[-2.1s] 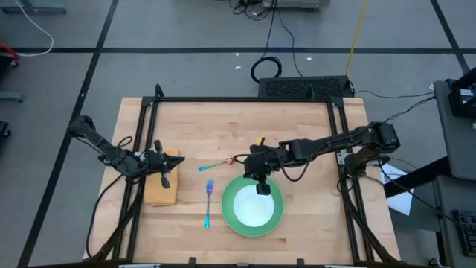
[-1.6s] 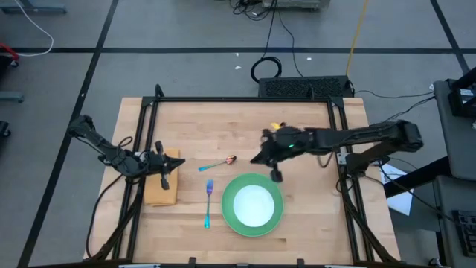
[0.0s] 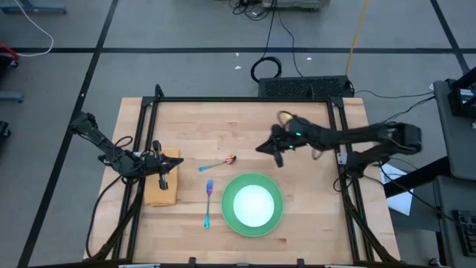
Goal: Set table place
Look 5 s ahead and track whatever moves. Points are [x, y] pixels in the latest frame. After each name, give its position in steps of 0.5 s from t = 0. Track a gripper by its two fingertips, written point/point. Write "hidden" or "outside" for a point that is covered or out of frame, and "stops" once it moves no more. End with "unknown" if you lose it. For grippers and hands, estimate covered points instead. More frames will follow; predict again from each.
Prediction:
robot's right gripper: [257, 148]/[257, 148] [237, 153]/[237, 151] [227, 159]/[227, 154] [221, 160]/[220, 154] [216, 161]/[216, 154] [211, 166]/[210, 158] [213, 165]/[212, 157] [215, 168]/[214, 159] [217, 170]/[216, 161] [217, 168]/[216, 164] [216, 166]/[215, 166]

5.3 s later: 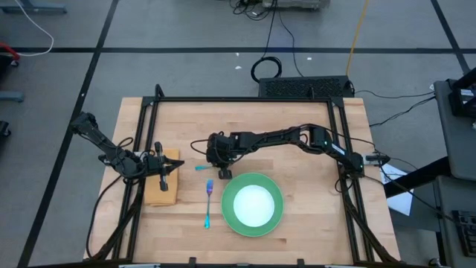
iridescent metal spoon: [214, 165] [210, 159] [210, 163] [215, 170] [223, 169] [242, 159] [266, 161] [278, 171] [284, 173] [286, 177] [277, 186]
robot's right gripper: [213, 165]/[213, 165] [209, 159]/[209, 159] [212, 163]/[212, 163] [219, 174]/[219, 174] [225, 168]/[225, 168] [247, 154]/[247, 154] [269, 161]/[269, 161] [279, 169]/[279, 169] [284, 171]/[284, 171] [286, 175]/[286, 175] [276, 186]/[276, 186]

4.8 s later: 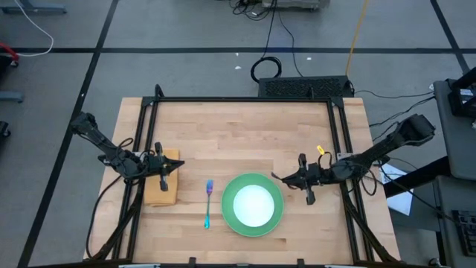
iridescent metal spoon: [285, 181] [266, 194] [254, 202] [250, 204] [248, 203] [246, 202] [245, 203] [242, 204] [242, 204] [244, 204] [246, 206]
robot's right gripper: [283, 179]/[283, 179] [262, 193]/[262, 193] [250, 201]/[250, 201] [248, 203]/[248, 203] [247, 200]/[247, 200] [243, 201]/[243, 201] [244, 201]/[244, 201] [241, 204]/[241, 204] stops

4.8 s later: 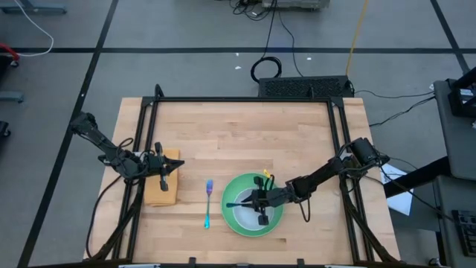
robot's left gripper: [184, 162]/[184, 162] [184, 162]/[184, 163] [184, 162]/[184, 163] [181, 162]/[181, 162] [179, 156]/[179, 156] [176, 150]/[176, 150] [171, 139]/[171, 139] [184, 149]/[184, 149] [188, 139]/[188, 139] [185, 145]/[185, 145] [183, 147]/[183, 147]
robot's right gripper: [241, 205]/[241, 203] [241, 205]/[240, 200] [243, 198]/[242, 198] [263, 179]/[263, 179] [278, 155]/[278, 155] [289, 150]/[289, 150] [292, 150]/[292, 150] [293, 148]/[293, 148] [295, 149]/[295, 149] [300, 150]/[300, 150] [301, 152]/[301, 152]

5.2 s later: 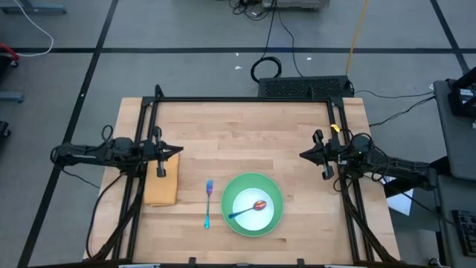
robot's left gripper: [183, 148]/[183, 148] [184, 154]/[184, 154] [184, 152]/[184, 152] [186, 155]/[186, 155] stops

